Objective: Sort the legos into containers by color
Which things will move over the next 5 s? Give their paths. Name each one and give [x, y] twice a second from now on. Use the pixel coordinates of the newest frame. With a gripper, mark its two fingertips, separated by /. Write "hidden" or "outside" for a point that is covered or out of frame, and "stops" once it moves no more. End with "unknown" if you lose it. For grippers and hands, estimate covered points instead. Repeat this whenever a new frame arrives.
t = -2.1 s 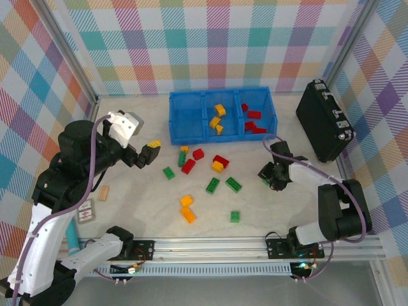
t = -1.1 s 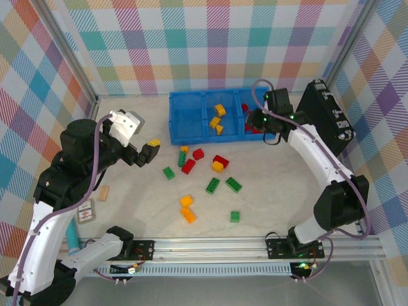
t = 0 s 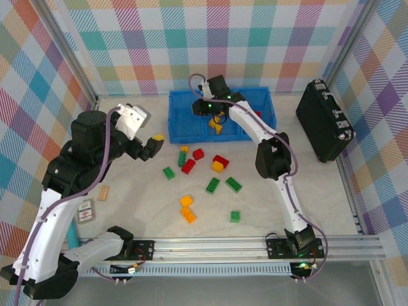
long green lego brick: [233, 184] [233, 184] [233, 184] [233, 184] [233, 184] [233, 183] hidden hidden hidden [188, 130] [188, 130]
robot's left gripper: [135, 115]/[160, 135] [135, 115]/[160, 135] [131, 117]/[157, 137] [131, 118]/[156, 139] [131, 118]/[156, 139] [130, 119]/[155, 140] [122, 121]/[149, 142] [121, 122]/[149, 142] [124, 122]/[151, 142] [125, 121]/[152, 140] [132, 120]/[157, 140]
robot's right gripper: [194, 111]/[199, 110] [192, 112]/[201, 111] [216, 141]/[229, 135] [228, 181]/[243, 174] [226, 189]/[239, 183] [231, 187]/[238, 184] [212, 145]/[217, 142] [188, 114]/[193, 109] [185, 120]/[190, 113] [186, 121]/[193, 112] [219, 149]/[231, 143]

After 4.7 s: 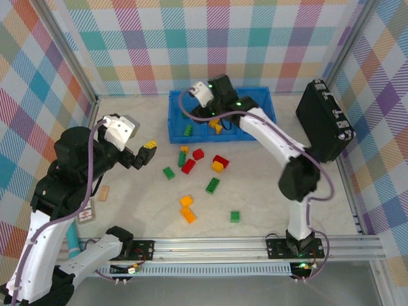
square green lego brick: [235, 217] [235, 217] [235, 217] [235, 217] [235, 217] hidden hidden hidden [194, 129] stops
robot's right gripper: [192, 114]/[201, 105] [232, 178]/[245, 175] [232, 208]/[248, 210] [230, 210]/[246, 213] [229, 219]/[243, 220] [228, 215]/[236, 215] [201, 140]/[208, 137] [187, 118]/[193, 114] [182, 122]/[190, 116] [199, 121]/[214, 119] [210, 176]/[225, 179]

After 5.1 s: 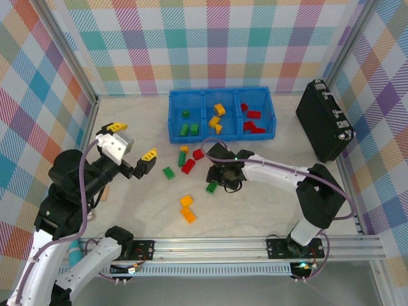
long green lego brick: [212, 185] [212, 185] hidden hidden hidden hidden [189, 119] stops
robot's right gripper: [212, 179]/[227, 183] [207, 183]/[221, 188] [210, 185]/[217, 187] [192, 139]/[199, 136] [185, 115]/[190, 111] [181, 119]/[189, 110] [191, 106]/[207, 99] [209, 148]/[225, 151] [210, 160]/[225, 166] [211, 167]/[225, 173] [213, 168]/[221, 171]

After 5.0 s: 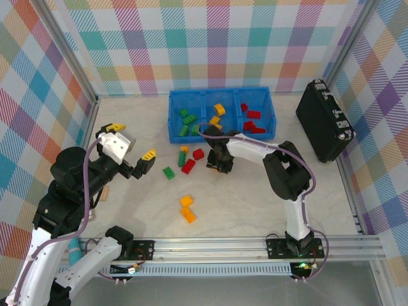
square yellow lego brick: [217, 166] hidden hidden hidden hidden hidden hidden hidden [226, 119] hidden [226, 119]
robot's left gripper: [127, 127]/[154, 148] [128, 127]/[154, 147] [130, 126]/[156, 146] [131, 125]/[157, 145] [131, 125]/[157, 145] [133, 128]/[159, 149] [133, 129]/[158, 150] [134, 129]/[159, 150] [135, 129]/[160, 150] [135, 129]/[160, 150] [138, 127]/[162, 148]
robot's right gripper: [213, 168]/[221, 171] [212, 155]/[221, 154] [212, 121]/[222, 118] [215, 117]/[227, 115] [218, 116]/[232, 115] [220, 152]/[235, 154] [216, 155]/[232, 157] [216, 154]/[228, 155] [220, 153]/[230, 154] [241, 122]/[253, 123] [257, 106]/[268, 106]

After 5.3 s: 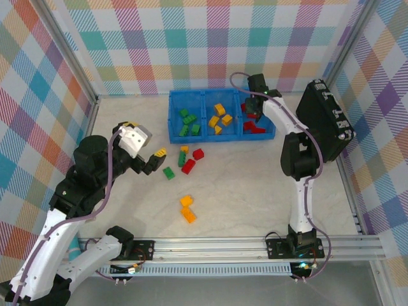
square red lego brick: [198, 154] [198, 154] [198, 154] [198, 154] [198, 154] [198, 154] hidden hidden hidden [252, 122] [252, 122]
robot's left gripper: [140, 127]/[163, 148] [139, 126]/[163, 147] [135, 127]/[160, 148] [132, 128]/[157, 149] [130, 128]/[156, 150] [132, 128]/[158, 149] [138, 129]/[162, 147] [136, 143]/[159, 146] [143, 188]/[162, 178] [159, 203]/[181, 194] [172, 216]/[194, 207]
robot's right gripper: [252, 108]/[263, 108] [249, 108]/[267, 107] [239, 108]/[256, 107] [200, 142]/[215, 138] [193, 155]/[207, 150] [194, 155]/[204, 151] [206, 152]/[214, 149] [251, 116]/[259, 114] [252, 119]/[263, 117] [244, 117]/[264, 114] [252, 101]/[275, 97]

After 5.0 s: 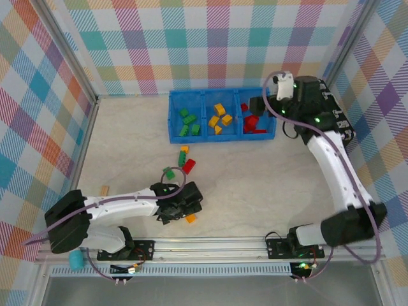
long yellow lego brick: [188, 214] [188, 214] [185, 217] [205, 156] [213, 145] [221, 133] [226, 126] stops
robot's left gripper: [172, 215]/[194, 207] [177, 216]/[191, 210] [180, 216]/[186, 214] [200, 152]/[206, 150] [219, 120]/[224, 118] [218, 117]/[229, 114] [195, 106]/[212, 106] [174, 174]/[191, 182] [176, 192]/[192, 204] [182, 197]/[194, 207] [186, 203]/[191, 207]
robot's right gripper: [252, 101]/[275, 97] [250, 149]/[268, 139] [248, 170]/[265, 155] [251, 175]/[269, 159] [249, 174]/[268, 157] [246, 171]/[263, 155] [242, 168]/[260, 151] [233, 164]/[249, 149] [231, 161]/[246, 146] [231, 160]/[247, 144] [233, 157]/[250, 142]

